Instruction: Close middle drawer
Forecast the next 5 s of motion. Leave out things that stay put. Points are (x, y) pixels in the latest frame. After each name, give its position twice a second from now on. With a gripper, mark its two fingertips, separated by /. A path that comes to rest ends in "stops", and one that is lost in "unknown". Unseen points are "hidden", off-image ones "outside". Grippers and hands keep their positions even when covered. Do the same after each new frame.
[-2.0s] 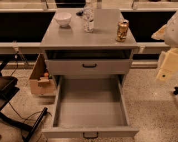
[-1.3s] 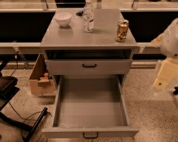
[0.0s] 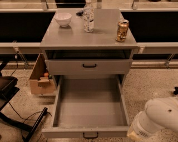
grey drawer with black handle: (90, 106) (90, 106) (90, 106) (90, 106) (90, 106) (90, 105) (90, 102) (90, 100) (90, 97) (90, 91) (90, 90)
robot gripper: (129, 131)/(128, 136) (129, 135)/(128, 141) (127, 138)/(125, 141) (120, 139)/(119, 141) (113, 140)/(114, 141) (110, 139)/(111, 141) (111, 133)/(110, 137) (110, 126)/(110, 129) (108, 122)/(107, 124) (100, 117)/(100, 119) (100, 115)/(100, 118)

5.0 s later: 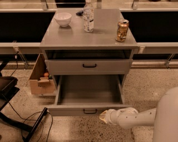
grey drawer with black handle: (90, 90) (90, 87) (90, 84) (90, 81) (90, 79) (89, 77) (89, 76) (89, 75) (89, 74) (89, 73) (89, 72)
robot gripper: (100, 115)/(100, 118) (100, 112)/(100, 114) (100, 108)/(100, 110) (100, 104)/(100, 106) (100, 99)/(99, 102) (100, 96)/(99, 99) (101, 93)/(101, 96) (102, 91)/(101, 93) (103, 89)/(102, 91) (104, 88)/(103, 90) (105, 87)/(104, 90)

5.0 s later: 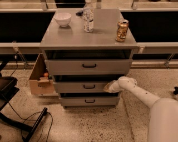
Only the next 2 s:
robot gripper: (105, 87)/(104, 90) (104, 93)/(103, 95) (109, 95)/(109, 98) (118, 97)/(119, 101) (127, 98)/(129, 103)

